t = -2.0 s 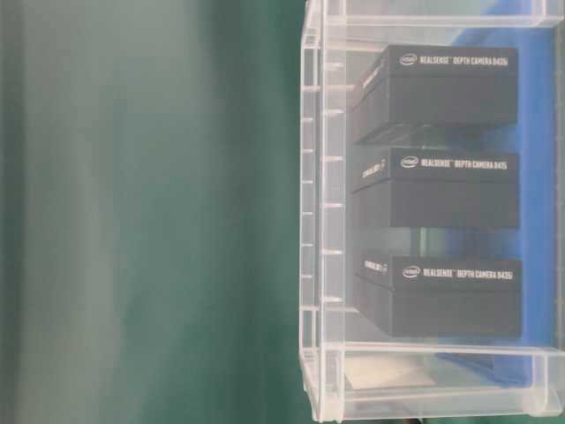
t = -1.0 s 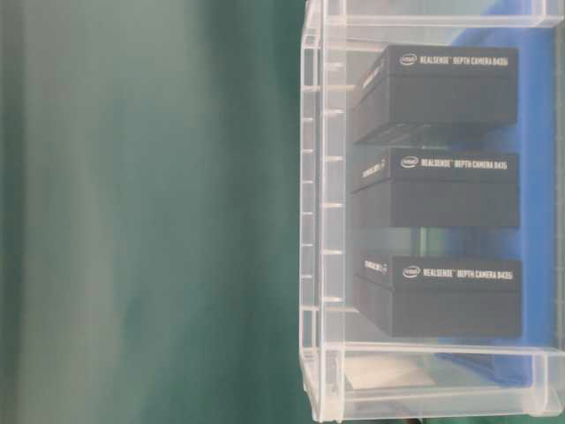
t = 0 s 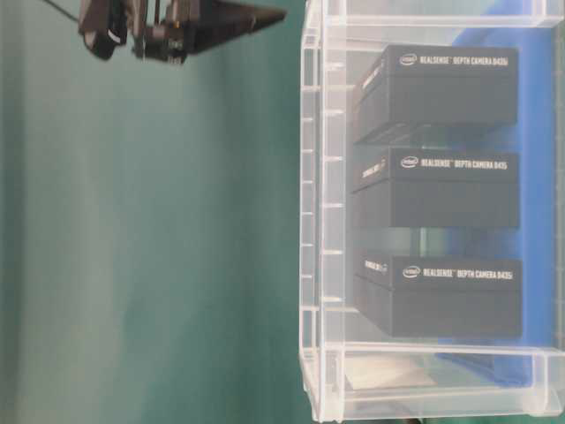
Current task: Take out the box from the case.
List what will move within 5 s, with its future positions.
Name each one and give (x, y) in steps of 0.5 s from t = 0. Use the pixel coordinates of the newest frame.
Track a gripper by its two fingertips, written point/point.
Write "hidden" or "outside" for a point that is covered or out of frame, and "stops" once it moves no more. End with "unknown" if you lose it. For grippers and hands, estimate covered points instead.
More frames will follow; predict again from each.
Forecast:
robot's right gripper: (275, 31)/outside (271, 112)/(279, 20) (277, 197)/(290, 104) (286, 245)/(300, 150) (290, 247)/(304, 152) (293, 247)/(306, 152) (292, 247)/(306, 153) (304, 253)/(317, 159) (324, 248)/(333, 153) (347, 246)/(354, 151) (368, 250)/(375, 156)

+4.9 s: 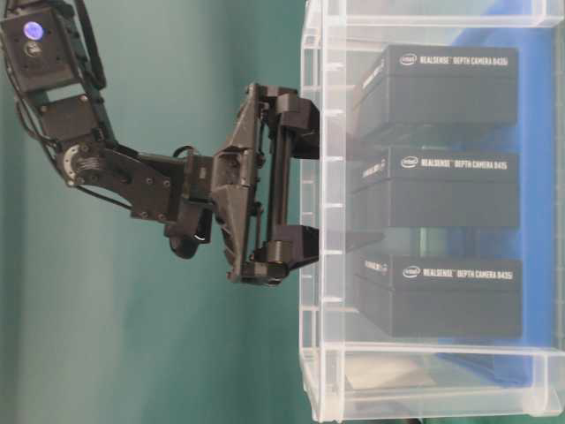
black RealSense D415 box: (439, 188) (439, 188) (439, 190) (438, 187) (436, 180) (400, 182) (315, 189) (242, 187) (215, 187) (204, 187) (204, 186)
robot's right gripper: (364, 249)/(371, 155) (383, 251)/(388, 158) (387, 240)/(391, 172) (387, 239)/(391, 171) (390, 224)/(391, 154) (350, 234)/(353, 165) (269, 237)/(274, 169) (204, 228)/(211, 160) (161, 225)/(168, 157) stops

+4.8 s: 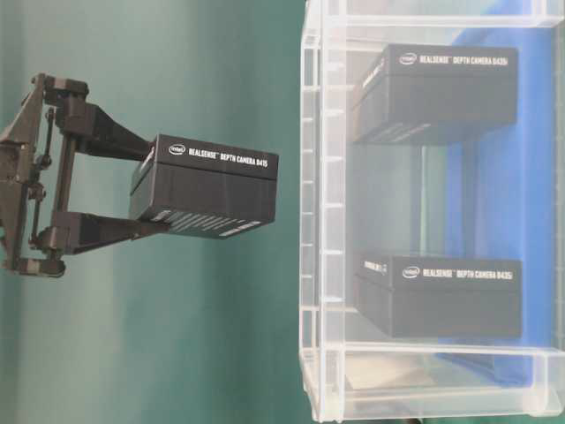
black RealSense D415 box: (204, 186) (203, 186) (202, 188) (194, 196) (169, 198) (198, 189) (273, 175) (348, 162) (417, 161) (484, 163) (551, 166)
robot's right gripper: (157, 224)/(165, 157) (156, 224)/(164, 157) (152, 228)/(159, 157) (130, 247)/(142, 166) (94, 264)/(116, 162) (53, 264)/(87, 139) (77, 272)/(108, 145) (199, 253)/(216, 123) (449, 224)/(459, 99) (517, 239)/(529, 115) (524, 250)/(538, 123)

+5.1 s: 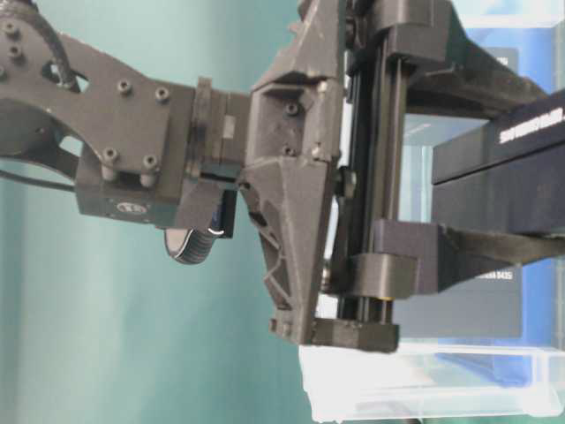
robot's right gripper: (526, 249)/(541, 121) (526, 271)/(546, 97) (369, 274)/(401, 107) (222, 265)/(257, 106) (224, 190)/(249, 29) outside outside outside outside outside outside

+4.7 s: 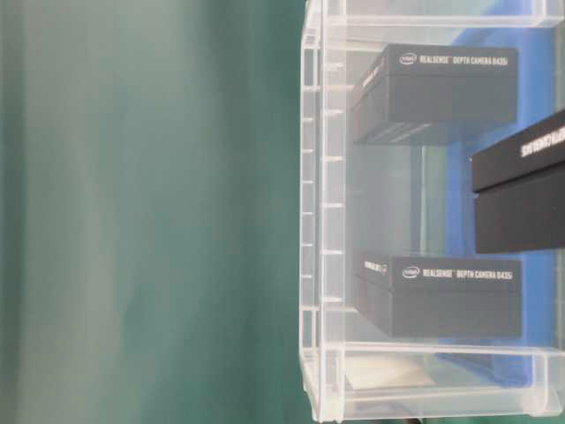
robot's left gripper: outside outside/(194, 391) (219, 355)/(197, 264) (229, 330)/(209, 236) (228, 332)/(211, 239) (228, 332)/(212, 239) (228, 333)/(212, 241) (257, 333)/(246, 242) (311, 328)/(305, 239) (366, 333)/(361, 243) (387, 333)/(381, 243)

